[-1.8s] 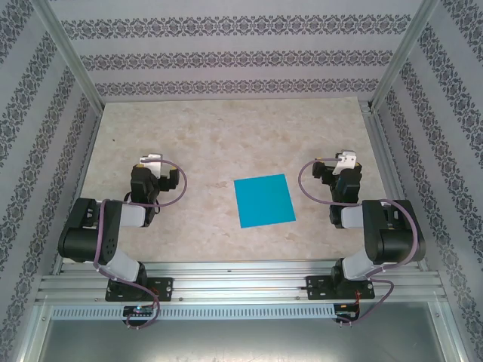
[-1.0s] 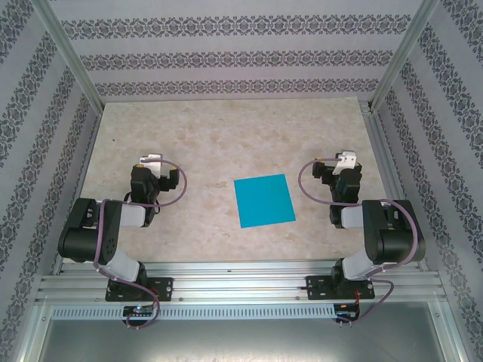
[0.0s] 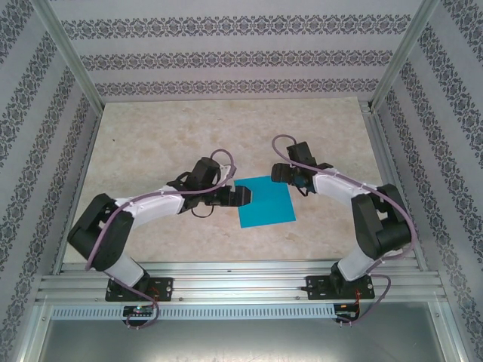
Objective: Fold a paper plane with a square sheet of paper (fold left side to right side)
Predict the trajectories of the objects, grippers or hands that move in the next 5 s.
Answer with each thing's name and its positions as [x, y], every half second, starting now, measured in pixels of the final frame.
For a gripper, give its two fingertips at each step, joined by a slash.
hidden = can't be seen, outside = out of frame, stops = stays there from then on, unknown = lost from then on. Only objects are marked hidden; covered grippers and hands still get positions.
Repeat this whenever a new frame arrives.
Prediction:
blue square paper sheet: [264, 201] [264, 200] [264, 200] [263, 199] [268, 196] [272, 194] [272, 167] [265, 157] [261, 157] [260, 163] [239, 206]
robot's left gripper: [234, 199]/[250, 198] [246, 208]/[263, 206] [247, 210]/[264, 208] [246, 210]/[264, 208] [245, 206]/[263, 205] [208, 179]/[225, 176] [217, 169]/[225, 166] [234, 158]/[238, 160] [247, 161]/[248, 162] [244, 169]/[244, 169] [221, 208]/[222, 207]
robot's right gripper: [277, 174]/[298, 177] [266, 182]/[288, 184] [267, 183]/[285, 186] [258, 189]/[275, 191] [261, 195]/[269, 196] [271, 184]/[276, 187] [272, 155]/[273, 156] [267, 148]/[265, 148] [265, 148]/[263, 147] [280, 150]/[281, 152] [278, 187]/[290, 193]

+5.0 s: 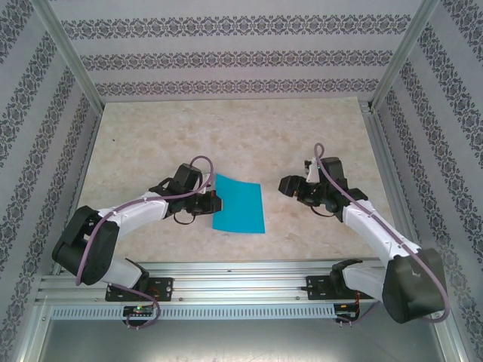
robot's left gripper: [222, 207]/[222, 207] [210, 210]/[214, 210] [216, 205]/[227, 203] [222, 202]/[233, 199] [224, 203]/[235, 200] [225, 204]/[236, 201] [227, 204]/[238, 202] [227, 204]/[238, 202] [218, 204]/[232, 201] [223, 210]/[237, 207] [225, 210]/[239, 207]
robot's right gripper: [279, 186]/[290, 192] [257, 204]/[267, 208] [250, 205]/[256, 208] [250, 202]/[257, 205] [249, 191]/[256, 196] [238, 188]/[244, 195] [228, 186]/[234, 192] [233, 195]/[233, 195] [241, 196]/[242, 196] [245, 199]/[246, 200] [248, 199]/[249, 200]

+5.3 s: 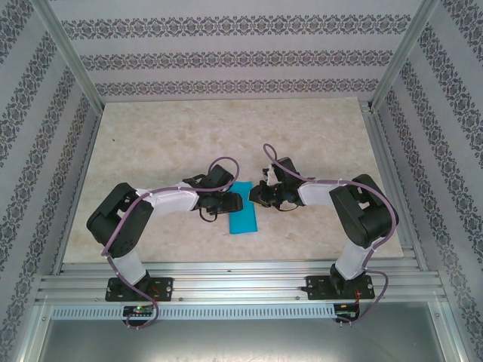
robot's left gripper: [225, 210]/[239, 208] [225, 210]/[240, 207] [224, 210]/[240, 207] [225, 210]/[240, 207] [225, 210]/[240, 207] [224, 211]/[240, 208] [225, 211]/[240, 208] [224, 211]/[240, 208] [225, 208]/[243, 206] [237, 202]/[247, 201] [238, 207]/[246, 206]
robot's right gripper: [248, 200]/[250, 200] [250, 198]/[256, 201] [264, 194]/[270, 197] [265, 198]/[271, 201] [263, 199]/[269, 202] [257, 203]/[263, 205] [252, 208]/[255, 209] stops

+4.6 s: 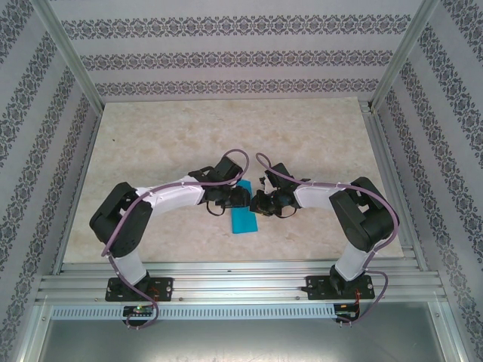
robot's left gripper: [239, 204]/[247, 203] [238, 207]/[245, 206] [236, 211]/[241, 210] [235, 211]/[240, 211] [235, 211]/[240, 211] [233, 212]/[239, 211] [225, 208]/[231, 208] [212, 197]/[218, 195] [227, 202]/[228, 202] [228, 204]/[229, 204] [228, 200]/[229, 200]
robot's right gripper: [251, 211]/[253, 211] [251, 211]/[253, 211] [251, 211]/[253, 211] [251, 210]/[253, 210] [248, 215]/[251, 215] [248, 222]/[250, 223] stops

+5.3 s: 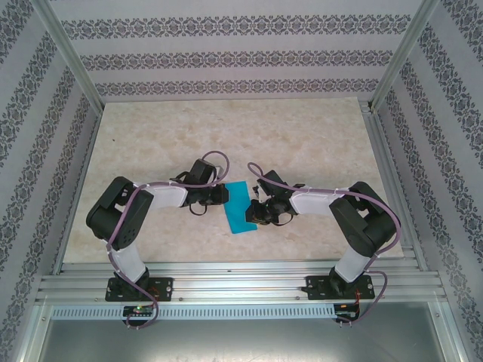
robot's left gripper: [225, 198]/[227, 198] [223, 190]/[225, 189] [219, 176]/[222, 176] [214, 182]/[216, 182] [227, 188]/[228, 188] [226, 185]/[228, 185] [225, 184]/[227, 184] [207, 173]/[211, 172] [203, 190]/[209, 189] [223, 204]/[228, 203] [230, 206]/[235, 205]
robot's right gripper: [247, 222]/[250, 222] [247, 221]/[249, 221] [247, 220]/[249, 221] [247, 220]/[249, 221] [247, 220]/[249, 221] [247, 220]/[250, 221] [247, 220]/[250, 220] [246, 218]/[249, 219] [246, 218]/[251, 219] [239, 196]/[244, 197] [241, 188]/[245, 190]

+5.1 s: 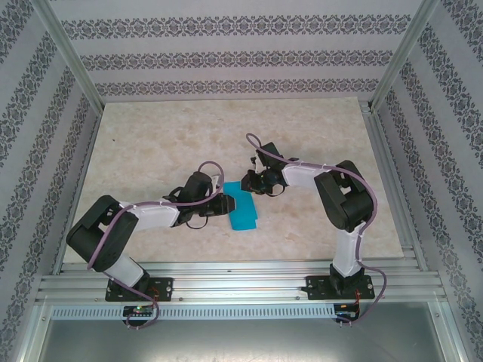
robot's left gripper: [230, 206]/[235, 206] [233, 210]/[237, 209] [235, 215]/[239, 215] [237, 223]/[241, 223] [241, 230]/[246, 231] [227, 207]/[232, 207] [230, 193]/[233, 193] stops
robot's right gripper: [242, 189]/[245, 191] [242, 190]/[245, 191] [242, 190]/[245, 191] [242, 190]/[245, 191] [242, 190]/[245, 191] [242, 190]/[245, 191] [242, 191]/[245, 191] [242, 188]/[246, 189] [237, 217]/[238, 217] [233, 219]/[233, 219] [234, 221]/[235, 221]

